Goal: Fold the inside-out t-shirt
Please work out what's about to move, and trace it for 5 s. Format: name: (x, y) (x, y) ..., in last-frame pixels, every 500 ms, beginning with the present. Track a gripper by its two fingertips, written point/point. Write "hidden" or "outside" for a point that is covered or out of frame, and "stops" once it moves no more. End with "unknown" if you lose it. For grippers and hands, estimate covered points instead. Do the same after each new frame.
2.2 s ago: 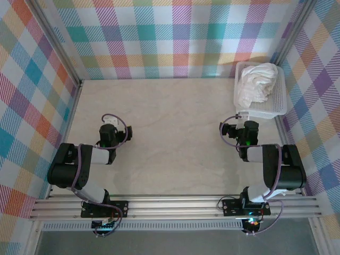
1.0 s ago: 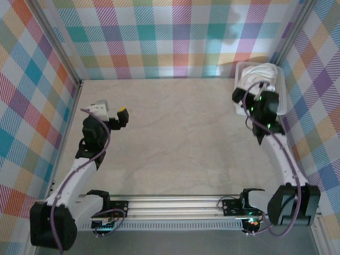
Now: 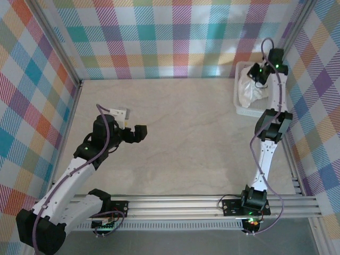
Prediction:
white t-shirt: (254, 86) (211, 78) (169, 133) (169, 133) (173, 129) (176, 122) (177, 123) (168, 129) (152, 134) (150, 130) (150, 116)
robot's left gripper: (127, 124)/(145, 127) (126, 117)/(144, 118) (125, 121)/(143, 118) (147, 135)/(151, 133) (136, 101)/(136, 100) (154, 124)/(166, 126) (183, 116)/(196, 121) (136, 97)/(136, 97) (120, 117)/(121, 117) (112, 115)/(112, 115) (90, 97)/(90, 97)
robot's right gripper: (249, 75)/(249, 75) (204, 53)/(204, 53) (190, 110)/(199, 112) (173, 129)/(173, 129) (176, 91)/(177, 91) (181, 86)/(181, 86) (183, 86)/(183, 86) (186, 86)/(193, 86) (161, 121)/(168, 116) (170, 145)/(180, 139) (171, 123)/(171, 123)

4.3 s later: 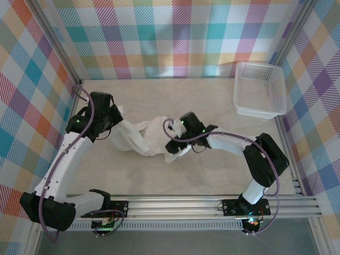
white t-shirt: (150, 135) (150, 122) (150, 108) (164, 97) (178, 97) (180, 120) (181, 121) (181, 120) (181, 120) (180, 119) (177, 118)
robot's left gripper: (115, 116)/(115, 116) (102, 110)/(102, 110) (73, 76)/(74, 76) (51, 60)/(51, 60) (104, 57)/(104, 57) (122, 71)/(132, 68) (166, 146)/(176, 150) (167, 160)/(171, 160) (166, 151)/(166, 151) (160, 139)/(160, 139) (141, 131)/(142, 131)
robot's right gripper: (168, 146)/(177, 137) (167, 135)/(167, 135) (198, 82)/(198, 82) (240, 59)/(240, 59) (224, 27)/(224, 27) (210, 66)/(219, 67) (201, 131)/(210, 134) (199, 129)/(209, 133) (191, 131)/(202, 128) (173, 155)/(179, 141) (174, 154)/(179, 140)

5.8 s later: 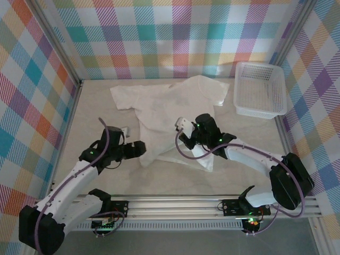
white t-shirt: (173, 117) (173, 117) (173, 114) (174, 112) (175, 111) (176, 110) (175, 110) (179, 101) (185, 94) (191, 92) (191, 98)
robot's left gripper: (132, 150)/(144, 147) (157, 135)/(172, 144) (165, 115)/(165, 115) (172, 114)/(173, 114) (174, 109)/(174, 109) (186, 87)/(186, 87) (205, 64)/(205, 64) (219, 69)/(219, 69) (222, 76)/(222, 76) (225, 84)/(225, 84) (219, 98)/(219, 99)
robot's right gripper: (178, 134)/(178, 134) (174, 136)/(174, 136) (201, 128)/(204, 125) (171, 134)/(174, 129) (178, 125)/(178, 124) (175, 107)/(175, 107) (164, 114)/(164, 114) (167, 95)/(169, 95) (167, 100)/(171, 100) (158, 94)/(170, 97) (164, 111)/(176, 111)

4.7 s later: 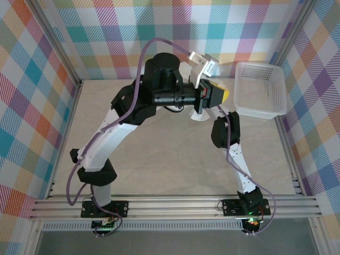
white t-shirt: (194, 90) (189, 104) (183, 116) (180, 123) (177, 131) (181, 115) (185, 114) (182, 114) (169, 109) (165, 112) (171, 127)
robot's left gripper: (228, 93)/(228, 93) (211, 89)/(211, 90) (135, 71)/(135, 71) (127, 131)/(132, 129) (152, 106)/(164, 101) (143, 145)/(148, 143) (140, 119)/(152, 117) (173, 104)/(178, 105) (163, 88)/(164, 88) (162, 86)/(163, 86) (137, 112)/(148, 109)
robot's right gripper: (159, 95)/(172, 96) (166, 116)/(174, 115) (176, 133)/(176, 133) (180, 101)/(180, 101) (178, 99)/(178, 99) (203, 74)/(203, 74) (190, 77)/(190, 77) (177, 80)/(177, 80) (184, 97)/(192, 96) (163, 104)/(164, 104) (171, 109)/(171, 109)

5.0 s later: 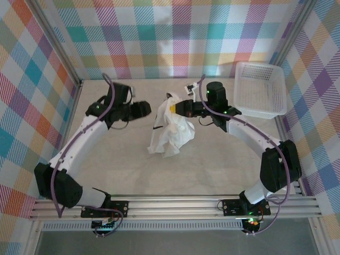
white t-shirt: (171, 127) (171, 129) (172, 131) (167, 129) (166, 132) (172, 137) (171, 139) (169, 138) (169, 141) (166, 142) (163, 143)
robot's left gripper: (138, 113)/(149, 110) (164, 114)/(171, 112) (157, 115)/(157, 115) (137, 116)/(137, 116) (119, 129)/(125, 126) (156, 123)/(169, 116) (166, 132)/(166, 132) (160, 116)/(160, 115) (160, 128)/(160, 128) (157, 123)/(157, 123) (153, 123)/(154, 123)
robot's right gripper: (171, 109)/(171, 109) (169, 110)/(169, 110) (175, 113)/(175, 114) (183, 109)/(183, 109) (186, 107)/(186, 108) (180, 116)/(180, 116) (182, 120)/(183, 120) (186, 142)/(194, 140) (172, 128)/(179, 120) (159, 146)/(164, 138) (164, 142)/(169, 133)

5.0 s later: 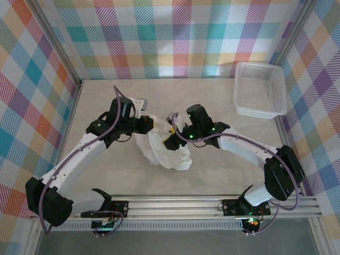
white t-shirt: (163, 143) (163, 144) (163, 145) (166, 138) (169, 137) (172, 136) (172, 133) (173, 129) (169, 130) (169, 137) (170, 137)
robot's left gripper: (153, 123)/(153, 123) (154, 126)/(154, 126) (153, 126)/(153, 126) (151, 111)/(154, 111) (141, 118)/(150, 119) (162, 127)/(167, 127) (166, 106)/(166, 106) (167, 107)/(167, 107) (149, 104)/(149, 103) (146, 120)/(154, 120) (170, 127)/(180, 128)
robot's right gripper: (163, 142)/(169, 133) (158, 128)/(165, 118) (159, 127)/(160, 126) (169, 111)/(169, 111) (181, 102)/(181, 102) (179, 105)/(179, 105) (188, 110)/(192, 112) (177, 121)/(185, 114) (170, 114)/(170, 114) (177, 109)/(177, 109) (177, 108)/(177, 108)

